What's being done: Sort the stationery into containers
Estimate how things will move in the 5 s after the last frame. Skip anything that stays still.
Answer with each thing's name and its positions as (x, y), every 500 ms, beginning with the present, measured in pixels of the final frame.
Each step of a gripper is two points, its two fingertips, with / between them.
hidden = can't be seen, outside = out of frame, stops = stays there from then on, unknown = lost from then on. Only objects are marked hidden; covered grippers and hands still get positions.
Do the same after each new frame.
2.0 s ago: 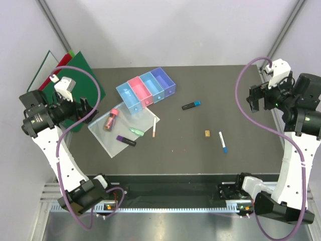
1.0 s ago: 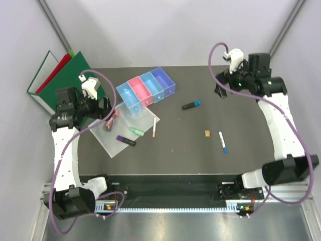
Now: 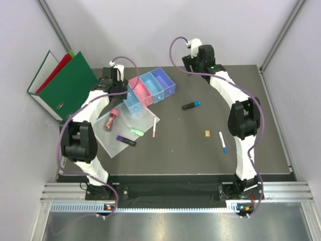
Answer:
four-compartment coloured organizer: (146, 90) (146, 90) (146, 90) (146, 90) (146, 90) (146, 90) (146, 90) (151, 90) (157, 89) (160, 89) (163, 88)
robot's left gripper: (112, 94)/(124, 95) (113, 94)/(125, 95) (114, 96)/(125, 98) (116, 98)/(125, 99) (118, 99)/(125, 100) (120, 98)/(124, 98) (121, 96)/(123, 96) (126, 94)/(128, 94) (131, 92)/(133, 92) (137, 89)/(138, 90) (138, 87)/(139, 87)
robot's right gripper: (187, 69)/(199, 63) (168, 75)/(179, 68) (166, 82)/(175, 76) (166, 83)/(172, 79) (167, 84)/(170, 81) (168, 83)/(170, 82) (171, 85)/(172, 85) (176, 86)/(177, 86) (182, 87)/(183, 87) (187, 88)/(188, 88) (189, 88)/(189, 88)

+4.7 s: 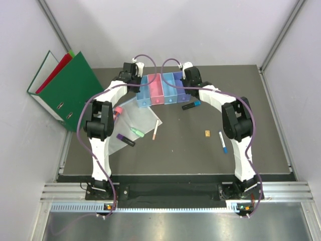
four-compartment coloured organizer: (161, 89) (163, 87) (167, 87) (173, 90) (175, 95) (178, 99) (180, 101) (183, 98) (187, 101) (188, 104) (189, 104)
black highlighter with blue cap: (191, 105) (191, 105) (191, 105) (192, 107) (193, 111) (195, 116) (196, 120) (196, 120) (195, 121) (195, 123) (195, 124)
robot's left gripper: (137, 89)/(139, 90) (138, 85)/(140, 86) (141, 86)/(143, 86) (147, 89)/(149, 89) (150, 93)/(152, 93) (152, 100)/(154, 100) (154, 99)/(156, 100) (158, 96)/(159, 97) (160, 95)/(163, 97) (158, 92)/(165, 98) (138, 95)/(146, 100)
robot's right gripper: (188, 88)/(189, 88) (189, 88)/(190, 88) (192, 88)/(193, 87) (199, 91)/(199, 91) (202, 95)/(202, 95) (205, 101)/(206, 101) (207, 103)/(208, 103) (211, 100)/(212, 100) (208, 97)/(214, 95) (204, 88)/(214, 83) (199, 94)/(208, 90)

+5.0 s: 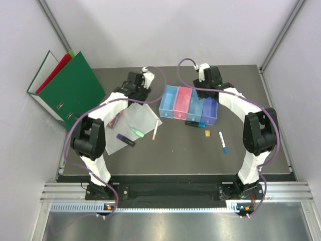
robot's left gripper: (134, 94)/(143, 99) (124, 89)/(133, 94) (121, 92)/(131, 98) (120, 101)/(129, 107) (108, 109)/(118, 114) (104, 120)/(117, 125) (105, 122)/(118, 126) (103, 124)/(116, 128) (106, 122)/(117, 126) stops
robot's right gripper: (199, 94)/(207, 91) (199, 103)/(206, 100) (200, 101)/(204, 99) (198, 98)/(206, 93) (205, 77)/(216, 71) (210, 78)/(222, 71) (211, 80)/(223, 72) (209, 81)/(221, 74) (209, 81)/(221, 73) (209, 81)/(221, 73) (203, 82)/(217, 72)

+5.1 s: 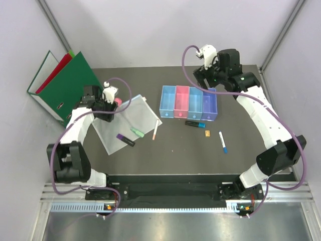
clear tube with pink cap: (111, 108) (124, 103) (143, 100) (161, 96) (162, 95) (163, 94) (162, 94) (163, 92) (169, 80) (172, 86) (170, 86)
robot's left gripper: (105, 115)/(113, 118) (116, 105)/(123, 113) (134, 99)/(139, 110) (150, 94)/(154, 106) (150, 93)/(154, 105) (150, 92)/(154, 104) (150, 93)/(154, 104) (147, 93)/(155, 112) (134, 95)/(144, 113) (132, 100)/(143, 118) (130, 100)/(142, 118)
robot's right gripper: (198, 83)/(212, 73) (180, 92)/(187, 82) (170, 96)/(172, 89) (167, 99)/(168, 92) (167, 99)/(168, 93) (167, 99)/(168, 95) (167, 99)/(168, 96) (167, 98)/(169, 95) (175, 81)/(179, 75) (181, 88)/(183, 82) (175, 88)/(177, 81)

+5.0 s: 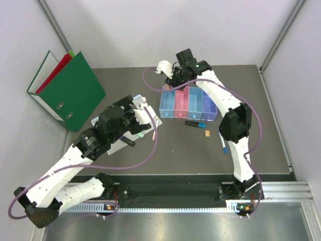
clear tube with pink cap: (170, 86) (168, 94) (167, 99) stops
robot's left gripper: (130, 100)/(142, 118) (130, 100)/(142, 118) (130, 101)/(142, 118) (130, 102)/(142, 119) (130, 103)/(142, 121) (130, 103)/(142, 121) (130, 104)/(141, 121) (134, 108)/(143, 126) (142, 117)/(149, 135) (142, 122)/(149, 139) (145, 120)/(152, 136)
robot's right gripper: (175, 88)/(177, 81) (174, 96)/(175, 89) (173, 101)/(173, 95) (172, 106)/(172, 99) (171, 107)/(172, 92) (170, 97)/(172, 81) (170, 96)/(173, 80) (184, 88)/(195, 77) (211, 102)/(221, 94) (217, 131)/(225, 124) (221, 137)/(228, 133)

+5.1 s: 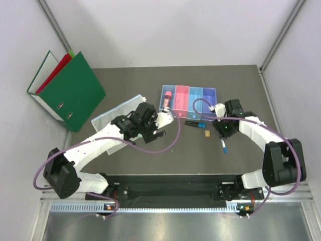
white marker with blue cap: (223, 142) (224, 142) (225, 141) (225, 122) (216, 95) (211, 97) (209, 102) (209, 107) stops
robot's left gripper: (146, 119)/(153, 135) (148, 115)/(155, 131) (148, 112)/(155, 129) (145, 115)/(153, 131) (148, 121)/(155, 136) (151, 121)/(160, 134) (153, 119)/(161, 132) (153, 122)/(161, 133) (153, 126)/(158, 132) (156, 128)/(156, 128) (156, 130)/(156, 130)
robot's right gripper: (222, 137)/(228, 133) (222, 140)/(225, 138) (223, 138)/(224, 138) (225, 120)/(225, 120) (216, 91)/(217, 91) (209, 89)/(210, 89) (209, 101)/(210, 100) (208, 89)/(215, 87) (212, 68)/(220, 65) (212, 67)/(221, 64) (215, 65)/(224, 61)

